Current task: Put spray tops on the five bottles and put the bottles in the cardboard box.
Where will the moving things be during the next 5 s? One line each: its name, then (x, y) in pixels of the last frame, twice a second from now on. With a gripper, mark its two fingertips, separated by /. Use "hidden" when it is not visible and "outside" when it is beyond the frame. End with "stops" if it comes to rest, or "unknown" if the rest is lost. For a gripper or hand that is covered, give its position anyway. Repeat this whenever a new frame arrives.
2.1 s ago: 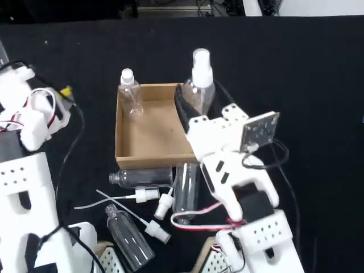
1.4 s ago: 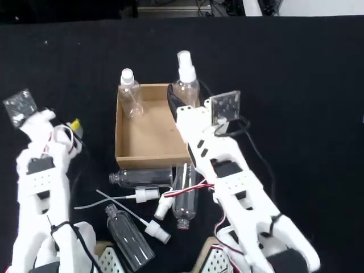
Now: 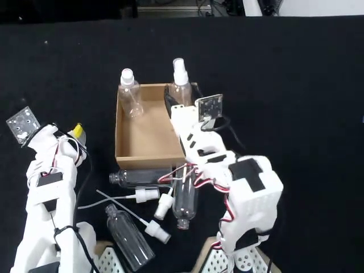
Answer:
right gripper: (167, 86)/(193, 83) (166, 86)/(191, 83) (167, 86)/(192, 83) (170, 86)/(197, 82) (170, 86)/(203, 82) (171, 85)/(209, 81) (172, 85)/(213, 80) (172, 81)/(215, 76) (172, 63)/(220, 56) (198, 76)/(231, 71) (230, 97)/(242, 94)

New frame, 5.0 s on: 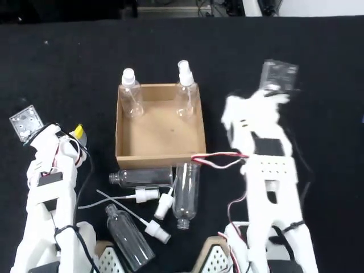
right gripper: (230, 97)/(242, 94) (203, 119)/(213, 116) (195, 114)/(203, 112) (191, 111)/(199, 109) (185, 103)/(193, 102) (193, 102)/(202, 101) (216, 103)/(225, 101) (237, 107)/(246, 106) (234, 101)/(243, 100) (209, 95)/(218, 95) (197, 94)/(205, 94)

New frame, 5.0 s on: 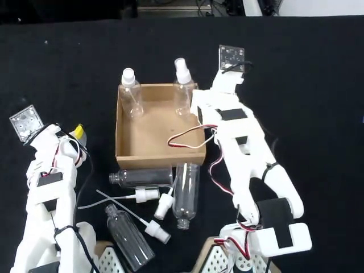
clear bottle with white spray top: (183, 88) (180, 87) (181, 88) (180, 88) (179, 88) (179, 89) (175, 90) stops
right gripper: (197, 94)/(205, 94) (192, 94)/(201, 94) (193, 95)/(201, 94) (193, 95)/(201, 94) (193, 94)/(201, 93) (193, 94)/(201, 93) (188, 95)/(196, 94) (186, 97)/(195, 97) (184, 106)/(193, 105) (183, 111)/(191, 110) (183, 109)/(191, 107)

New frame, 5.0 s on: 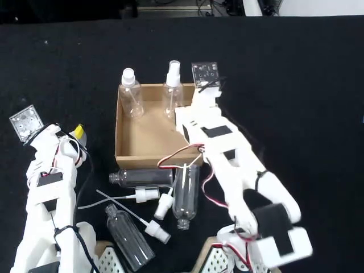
clear bottle with white spray top: (173, 90) (173, 90) (171, 91) (170, 91) (167, 91) (164, 91) (163, 92) stops
right gripper: (183, 109)/(191, 107) (187, 98)/(196, 97) (184, 98)/(193, 97) (181, 99)/(190, 98) (177, 100)/(185, 99) (172, 102)/(181, 100) (169, 102)/(178, 101) (169, 103)/(177, 101) (166, 103)/(175, 102) (165, 103)/(174, 102) (170, 102)/(178, 100)

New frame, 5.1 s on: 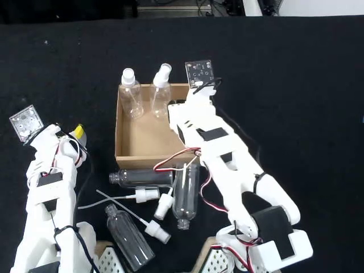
left gripper: (81, 126)/(82, 138) (81, 126)/(82, 138) (81, 126)/(82, 138) (81, 126)/(82, 138) (80, 135)/(78, 145) (79, 143)/(74, 152) (83, 157)/(76, 164) (107, 193)/(98, 195) (117, 232)/(110, 224) (124, 256)/(123, 232) (129, 255)/(134, 222)
right gripper: (171, 102)/(179, 100) (168, 102)/(176, 100) (165, 103)/(173, 101) (162, 103)/(171, 101) (191, 116)/(200, 114) (220, 129)/(229, 126) (241, 145)/(250, 142) (233, 168)/(242, 164) (262, 176)/(270, 171) (304, 183)/(311, 177) (305, 184)/(313, 177)

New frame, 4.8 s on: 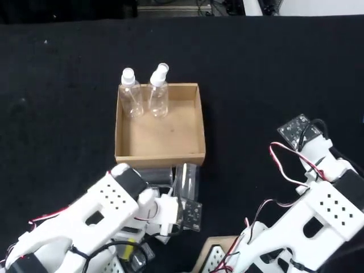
clear open bottle: (129, 238) (137, 230) (131, 209) (125, 187) (60, 151) (32, 158) (39, 167) (33, 169) (26, 177) stops
clear open bottle: (186, 195) (187, 195) (190, 195) (194, 196) stops
white spray top with tube: (144, 222) (150, 212) stops
white spray top with tube: (167, 199) (169, 195) (173, 193) (176, 191) stops
left gripper: (125, 258)/(130, 224) (136, 249)/(140, 220) (140, 227)/(138, 199) (143, 206)/(136, 178) (79, 144)/(57, 141) (46, 142)/(20, 151) (44, 150)/(22, 163) (27, 150)/(12, 169) (7, 168)/(7, 190) (11, 172)/(13, 196) (27, 178)/(17, 195)
right gripper: (305, 184)/(313, 177) (305, 184)/(313, 177) (298, 181)/(306, 174) (291, 177)/(299, 171) (254, 158)/(263, 153) (209, 159)/(218, 154) (187, 170)/(196, 165) (185, 172)/(193, 167) stops

